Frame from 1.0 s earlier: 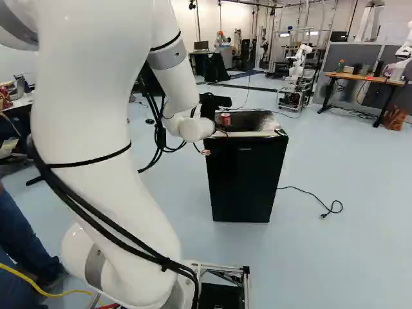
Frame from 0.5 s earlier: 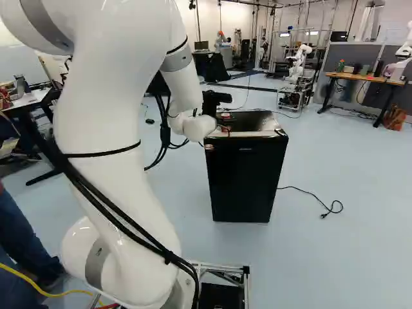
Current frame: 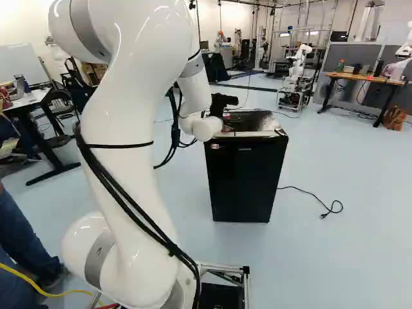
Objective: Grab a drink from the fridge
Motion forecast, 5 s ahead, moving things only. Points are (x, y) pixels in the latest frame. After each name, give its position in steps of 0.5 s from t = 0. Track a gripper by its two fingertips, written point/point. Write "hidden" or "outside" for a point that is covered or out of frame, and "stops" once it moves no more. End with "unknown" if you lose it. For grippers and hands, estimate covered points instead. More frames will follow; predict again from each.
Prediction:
red soda can: (226, 120) (227, 120) (227, 118) (228, 115) (227, 111) (225, 111) (221, 112) (212, 118) (203, 129) (194, 140) (190, 146)
robot's right gripper: (218, 116)/(240, 120) (223, 116)/(238, 119) (227, 117)/(235, 118) (227, 112)/(235, 113) (227, 106)/(235, 107) (226, 106)/(235, 107) (221, 108)/(230, 109) (213, 114)/(222, 115) (202, 124)/(212, 125) (194, 135)/(204, 135) (189, 142)/(200, 143)

